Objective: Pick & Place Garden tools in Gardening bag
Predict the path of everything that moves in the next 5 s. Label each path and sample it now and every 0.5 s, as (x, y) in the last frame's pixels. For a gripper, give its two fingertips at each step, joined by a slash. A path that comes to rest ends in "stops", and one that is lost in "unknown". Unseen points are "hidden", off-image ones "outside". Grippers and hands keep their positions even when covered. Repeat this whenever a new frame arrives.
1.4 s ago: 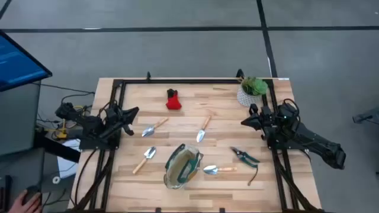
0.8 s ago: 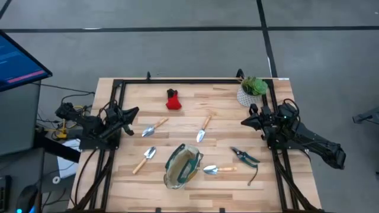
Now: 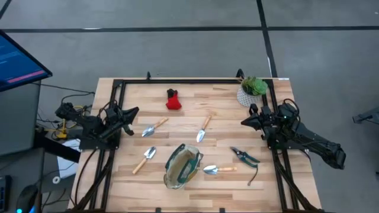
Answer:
robot's left gripper: (139, 108)/(139, 108) (139, 109)/(139, 109) (141, 116)/(141, 116) (136, 113)/(136, 113) (143, 113)/(140, 116) (151, 96)/(154, 102) (170, 88)/(174, 93) (179, 87)/(185, 90) (180, 91)/(187, 93) (174, 94)/(181, 96) (171, 97)/(180, 99)

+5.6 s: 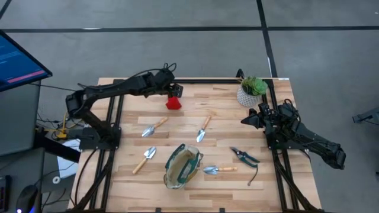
red and black gardening glove: (173, 100) (173, 100) (173, 100) (173, 100) (174, 94) (173, 98) (174, 130) (183, 152) (183, 156) (183, 160) (183, 161)
robot's left gripper: (170, 85)/(178, 88) (164, 90)/(175, 93) (164, 94)/(176, 97) (167, 101)/(179, 103) (172, 99)/(175, 100) (174, 101)/(175, 101) (171, 145)/(172, 145) (181, 162)/(182, 163) (180, 166)/(181, 166) (178, 169)/(180, 170) (177, 167)/(182, 172)

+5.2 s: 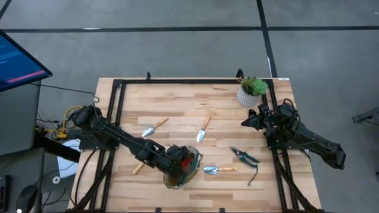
robot's left gripper: (175, 168)/(181, 174) (176, 168)/(182, 175) (176, 168)/(183, 176) (171, 151)/(178, 159) (152, 125)/(159, 132) (138, 119)/(144, 126) (132, 115)/(138, 121) stops
robot's right gripper: (240, 124)/(240, 124) (240, 124)/(240, 124) (240, 124)/(240, 124) (240, 124)/(240, 124) (247, 112)/(247, 112) (232, 106)/(232, 106) (230, 124)/(230, 124) (242, 152)/(245, 146) (241, 161)/(246, 152) (247, 166)/(252, 157) (250, 170)/(255, 161)

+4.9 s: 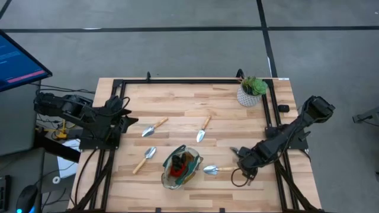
robot's left gripper: (132, 112)/(138, 119) (132, 112)/(138, 118) (132, 111)/(139, 118) (127, 105)/(132, 111) (127, 107)/(131, 113) (132, 115)/(133, 117) (137, 118)/(137, 118) (143, 124)/(143, 124) stops
robot's right gripper: (250, 170)/(255, 161) (249, 170)/(254, 161) (250, 171)/(254, 162) (249, 172)/(253, 163) (247, 171)/(251, 162) (248, 170)/(252, 162) (247, 164)/(252, 155) (247, 163)/(253, 154) (248, 161)/(251, 157) (249, 159)/(250, 159) (246, 164)/(250, 157)

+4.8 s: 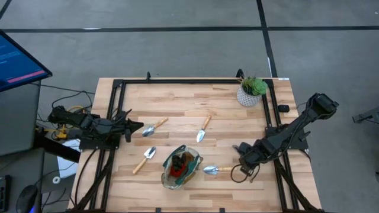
green-handled pruning shears: (246, 157) (246, 157) (246, 157) (246, 157) (246, 157) (246, 157) (246, 158) (246, 158) (246, 158) (243, 157) (236, 155)
robot's right gripper: (247, 164)/(249, 160) (248, 163)/(252, 156) (250, 164)/(254, 157) (251, 166)/(256, 160) (251, 169)/(256, 163) (249, 170)/(255, 165) (247, 169)/(253, 164) (247, 165)/(251, 163) (247, 164)/(249, 163) (243, 164)/(245, 163) (237, 167)/(238, 166)

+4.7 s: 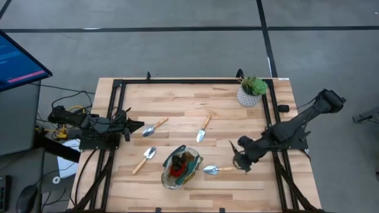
green-handled pruning shears: (240, 156) (231, 155) (222, 153) (216, 154) (213, 157) (210, 161) (206, 163) (203, 160) (202, 158) (198, 153) (193, 154)
robot's right gripper: (239, 165)/(240, 164) (236, 166)/(237, 166) (231, 168)/(232, 169) (213, 155)/(215, 156) (213, 162)/(215, 163) (207, 163)/(209, 164) (202, 166)/(204, 167) (199, 161)/(202, 162) (195, 157)/(201, 161) (191, 146)/(198, 151) (191, 142)/(195, 148)

